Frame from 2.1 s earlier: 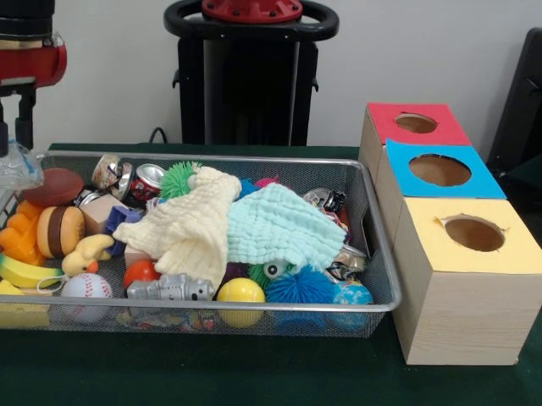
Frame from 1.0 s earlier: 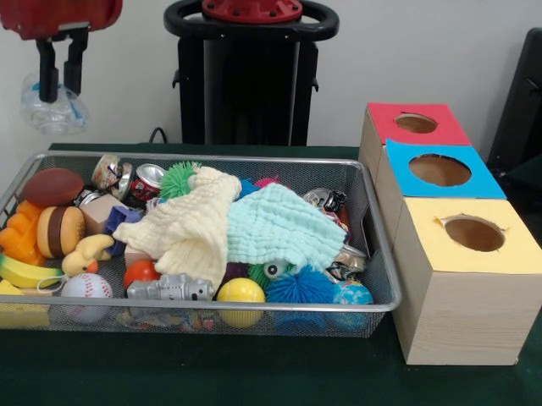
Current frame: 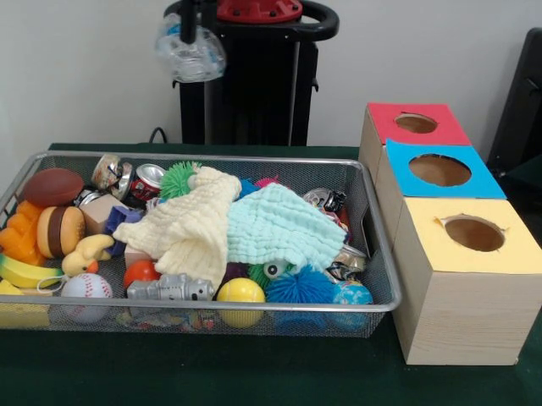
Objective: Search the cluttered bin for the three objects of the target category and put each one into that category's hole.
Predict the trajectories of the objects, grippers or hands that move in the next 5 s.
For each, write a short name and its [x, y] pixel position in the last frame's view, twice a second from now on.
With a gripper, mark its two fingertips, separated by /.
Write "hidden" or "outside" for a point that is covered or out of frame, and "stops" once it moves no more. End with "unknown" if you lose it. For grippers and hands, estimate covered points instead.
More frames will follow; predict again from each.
crushed clear plastic bottle: [190, 50] [263, 46] [316, 47] [367, 50] [402, 52] [428, 60] [437, 73] [429, 92] [423, 121] [437, 129] [447, 128]
gripper: [197, 39]/[192, 40] [273, 33]/[269, 35] [336, 35]/[332, 36] [382, 37]/[378, 39] [413, 40]/[409, 41] [443, 46]/[440, 46] [447, 63]/[444, 63] [437, 84]/[434, 85] [433, 114]/[430, 115] [444, 121]/[441, 122] [459, 119]/[456, 120]

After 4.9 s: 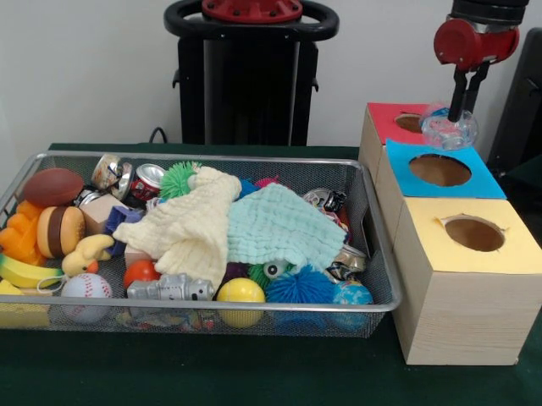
crushed clear plastic bottle: [449, 127] [435, 139] [435, 140] [445, 152] [447, 159] [445, 162] [443, 163] hidden hidden hidden hidden
gripper: [459, 119]/[456, 120] [445, 135]/[442, 136] [446, 137]/[443, 138] [457, 148]/[454, 148] [459, 153]/[456, 154] [456, 156]/[453, 157] [463, 154]/[446, 160] [470, 152]/[453, 158] [467, 141]/[450, 145] [414, 115]/[390, 117] [301, 102]/[266, 101]

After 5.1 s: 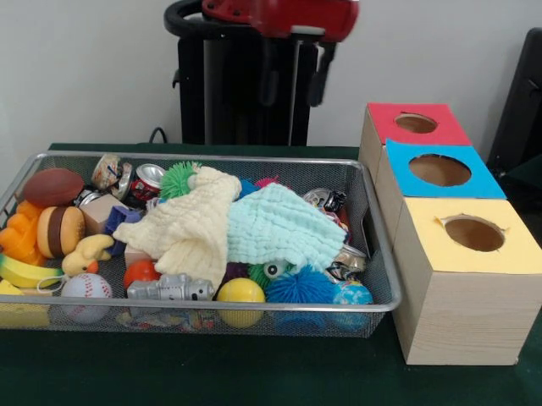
gripper: [301, 102]/[266, 101] [183, 78]/[143, 73] [158, 37]/[118, 31] [195, 54]/[158, 51] [189, 100]/[156, 101] [162, 116]/[131, 118] [164, 144]/[135, 147] [176, 179]/[148, 184] [186, 184]/[159, 190] [200, 192]/[173, 199] [209, 201]/[181, 209]

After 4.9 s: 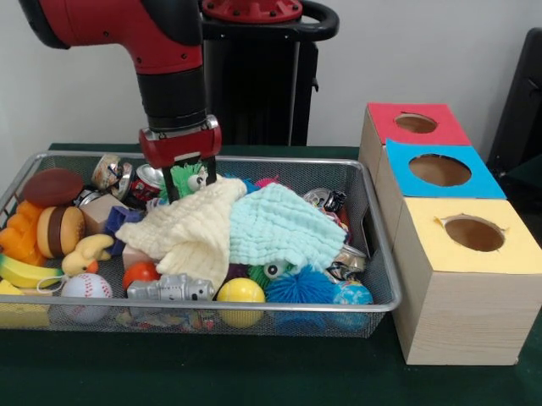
cream cloth: [191, 232] [194, 230] [200, 230] [208, 231] [212, 233] [213, 234] [212, 235] [212, 235] [220, 227] [234, 215] [238, 206]
gripper: [208, 201]/[180, 209] [219, 200]/[191, 209] [233, 201]/[207, 210] [237, 207]/[209, 215] [242, 207]/[214, 216] [242, 207]/[214, 216] [230, 211]/[227, 212] [227, 211]/[227, 211] [230, 201]/[230, 201] [259, 164]/[259, 164] [268, 136]/[268, 136]

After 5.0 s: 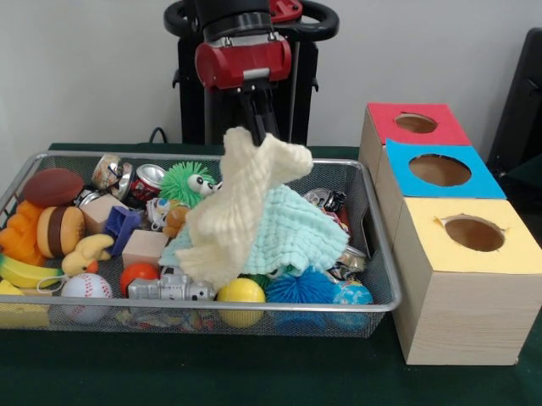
cream cloth: [238, 206] [246, 164] [221, 144] [203, 145] [170, 159] [142, 184] [133, 212] [136, 223] [138, 226] [130, 228] [113, 219]
gripper: [268, 137]/[268, 137] [242, 78]/[242, 78] [219, 54]/[219, 54] [187, 59]/[187, 59] [151, 72]/[151, 72] [117, 101]/[117, 101] [105, 141]/[105, 141] [111, 161]/[111, 161] [118, 165]/[118, 165] [102, 168]/[102, 168] [54, 162]/[54, 162]

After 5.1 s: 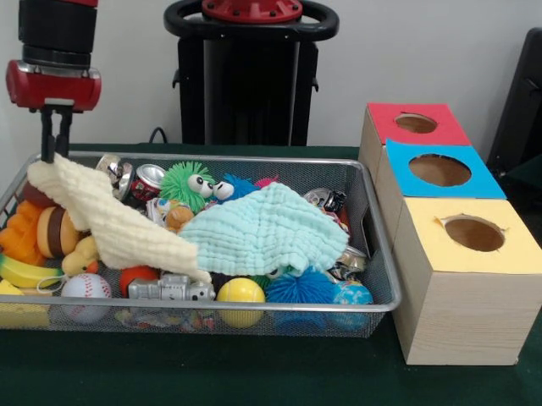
cream cloth: [111, 218] [100, 230] stops
gripper: [50, 162]/[50, 162] [62, 174]/[62, 174] [87, 176]/[54, 179] [95, 174]/[62, 179] [110, 168]/[76, 177] [153, 172]/[122, 184] [194, 168]/[165, 183] [232, 170]/[204, 186] [257, 172]/[228, 186] [290, 196]/[267, 209] [294, 209]/[275, 222]

